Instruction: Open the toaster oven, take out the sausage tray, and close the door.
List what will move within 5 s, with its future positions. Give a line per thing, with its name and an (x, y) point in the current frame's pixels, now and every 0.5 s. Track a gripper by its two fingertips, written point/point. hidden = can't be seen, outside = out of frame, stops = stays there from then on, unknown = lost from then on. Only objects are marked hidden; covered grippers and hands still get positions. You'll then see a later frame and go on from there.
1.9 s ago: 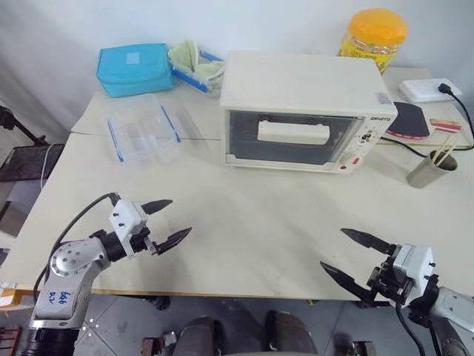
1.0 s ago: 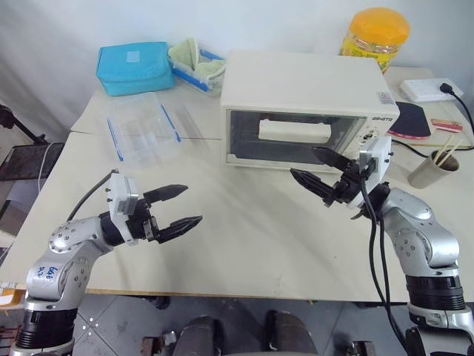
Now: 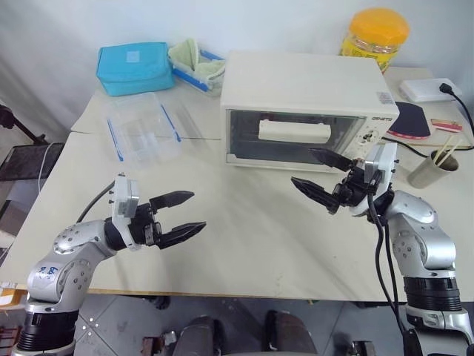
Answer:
glass oven door with white handle: (290, 139) (290, 139) (289, 157) (293, 163) (295, 174) (281, 192) (284, 194) (277, 192) stops
red sausage: hidden hidden (258, 122) (261, 122) (267, 122) (264, 122) (267, 122) (261, 122) (256, 122) (256, 124) (257, 128)
red sausage: hidden hidden (265, 122) (269, 122) (275, 122) (271, 122) (275, 122) (268, 122) (264, 122) (264, 124) (265, 128)
red sausage: hidden hidden (302, 132) (306, 132) (312, 133) (307, 133) (312, 133) (305, 132) (301, 131) (301, 136) (302, 143)
left gripper: (195, 194)/(207, 222) (196, 191)/(208, 220) (194, 182)/(207, 208) (209, 131)/(214, 136) (247, 145)/(245, 150) (254, 189)/(255, 191) (246, 197)/(251, 207) (227, 183)/(243, 208) (227, 182)/(244, 206) (228, 171)/(244, 195) (229, 154)/(245, 177)
right gripper: (309, 150)/(290, 178) (318, 139)/(298, 164) (310, 166)/(290, 197) (314, 172)/(291, 207) (318, 185)/(295, 218) (393, 211)/(363, 237) (312, 159)/(285, 188) (285, 128)/(265, 160) (277, 134)/(271, 142) (274, 138)/(272, 142) (274, 144)/(272, 149)

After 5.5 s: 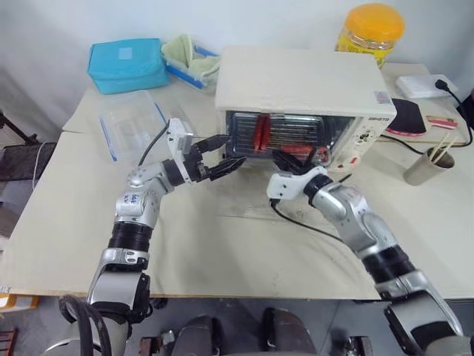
glass oven door with white handle: (275, 194) (276, 192) (280, 192) (283, 193) (284, 194) (284, 194) (284, 194) (284, 195) (284, 195) (292, 171) (301, 142)
metal baking tray: (278, 136) (279, 160) (277, 177) (268, 182) (260, 184) (256, 181) (228, 192) (191, 203) (172, 198) (175, 200) (184, 204)
red sausage: (258, 132) (263, 157) (267, 174) (261, 179) (255, 182) (246, 188) (217, 203) (173, 215) (153, 218) (156, 219) (164, 221)
red sausage: (266, 133) (276, 156) (280, 172) (271, 175) (265, 177) (258, 172) (228, 182) (188, 200) (171, 199) (174, 202) (181, 205)
red sausage: (304, 150) (304, 175) (303, 189) (298, 190) (293, 189) (287, 183) (256, 189) (217, 201) (197, 192) (199, 194) (207, 199)
left gripper: (231, 136)/(247, 158) (227, 137)/(243, 157) (217, 156)/(230, 166) (219, 170)/(222, 175) (223, 178)/(220, 183) (220, 182)/(217, 187) (196, 198)/(194, 203) (161, 216)/(161, 222) (146, 219)/(148, 224) (150, 221)/(152, 226) (159, 222)/(161, 227)
right gripper: (273, 150)/(272, 156) (274, 175)/(274, 182) (272, 192)/(273, 200) (264, 197)/(266, 205) (259, 200)/(261, 208) (266, 194)/(263, 216) (302, 186)/(293, 213) (353, 195)/(352, 199) (334, 212)/(335, 216) (335, 196)/(333, 201) (340, 171)/(336, 178)

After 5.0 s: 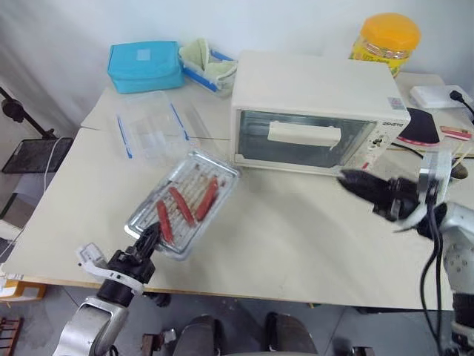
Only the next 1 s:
metal baking tray: (184, 204) (244, 219) (285, 229)
red sausage: (164, 221) (213, 221) (260, 224)
red sausage: (181, 205) (234, 217) (278, 226)
red sausage: (207, 199) (260, 227) (300, 245)
left gripper: (159, 222)/(161, 227) (208, 217)/(206, 222) (250, 215)/(246, 219)
right gripper: (340, 171)/(336, 178) (364, 218)/(349, 249) (399, 254)/(373, 287)

